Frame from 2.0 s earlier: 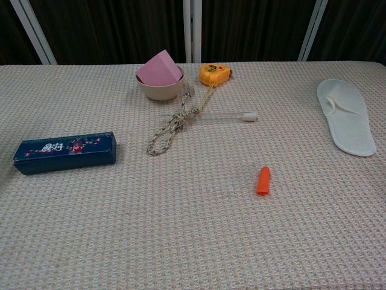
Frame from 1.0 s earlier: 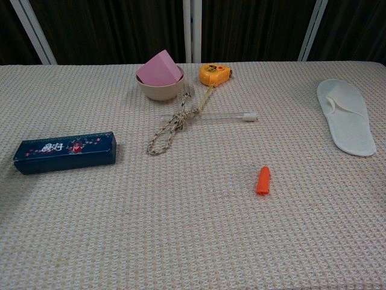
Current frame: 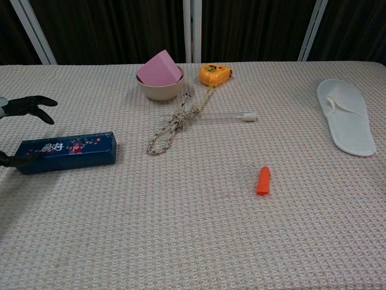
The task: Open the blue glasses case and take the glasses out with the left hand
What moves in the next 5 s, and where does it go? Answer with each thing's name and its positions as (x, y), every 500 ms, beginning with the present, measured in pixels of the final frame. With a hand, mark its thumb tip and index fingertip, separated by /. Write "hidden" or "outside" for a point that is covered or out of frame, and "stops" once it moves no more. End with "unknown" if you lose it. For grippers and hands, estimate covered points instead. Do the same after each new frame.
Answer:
left robot hand: (39, 155)/(58, 104) (41, 160)/(60, 112) (42, 161)/(61, 125) (42, 160)/(59, 131) (45, 155)/(58, 134) (48, 149)/(58, 134) (49, 145)/(56, 135) (46, 143)/(52, 137) (42, 136)/(48, 126) (41, 113)/(47, 89) (40, 91)/(45, 50)

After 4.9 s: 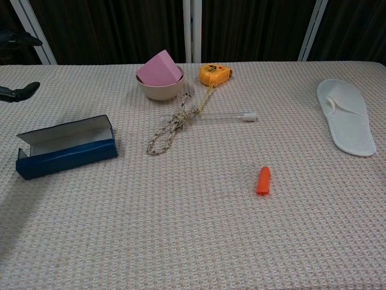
blue glasses case: (66, 147) (66, 145) (68, 143) (68, 143) (68, 144) (60, 139) (52, 137) (42, 139) (32, 145) (24, 155) (16, 180)
thin-framed glasses: hidden hidden hidden hidden hidden hidden hidden hidden (54, 136) (42, 137) (20, 159)
left robot hand: (40, 83)/(42, 44) (39, 121)/(58, 74) (57, 155)/(86, 104) (82, 181)/(120, 127) (89, 184)/(130, 135) (85, 164)/(120, 118) (85, 140)/(109, 97) (71, 127)/(94, 89) (58, 121)/(82, 92) (40, 120)/(65, 97) (14, 138)/(45, 117)

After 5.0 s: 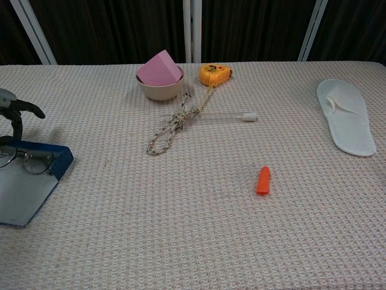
blue glasses case: (16, 180) (13, 198) (14, 200) (14, 200) (14, 200) (14, 200) (22, 191) (40, 167) (48, 156) (54, 144) (59, 140)
thin-framed glasses: (20, 159) (13, 175) (13, 177) (13, 177) (13, 177) (12, 177) (19, 169) (39, 150) (46, 156) (51, 147) (55, 142)
left robot hand: (14, 138)/(45, 117) (7, 152)/(44, 130) (11, 158)/(46, 131) (15, 167)/(43, 144) (20, 171)/(37, 157) (11, 171)/(29, 159) (24, 159)/(32, 151) (44, 137)/(50, 128) (54, 128)/(59, 118) (58, 118)/(62, 108) (61, 114)/(65, 103)

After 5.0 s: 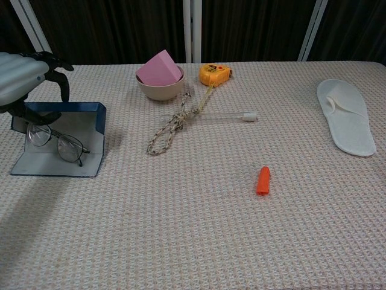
blue glasses case: (59, 140) (53, 143) (52, 146) stops
thin-framed glasses: (55, 142) (44, 156) (39, 159) (39, 159) (39, 159) (39, 159) (39, 159) (38, 157) (38, 150) (47, 184) (51, 206)
left robot hand: (61, 114)/(65, 103) (58, 118)/(62, 107) (54, 125)/(68, 79) (38, 129)/(56, 95) (39, 152)/(56, 124) (42, 165)/(57, 141) (41, 165)/(48, 152) (41, 163)/(37, 158) (43, 156)/(34, 153) (51, 185)/(42, 182) (50, 203)/(71, 169)

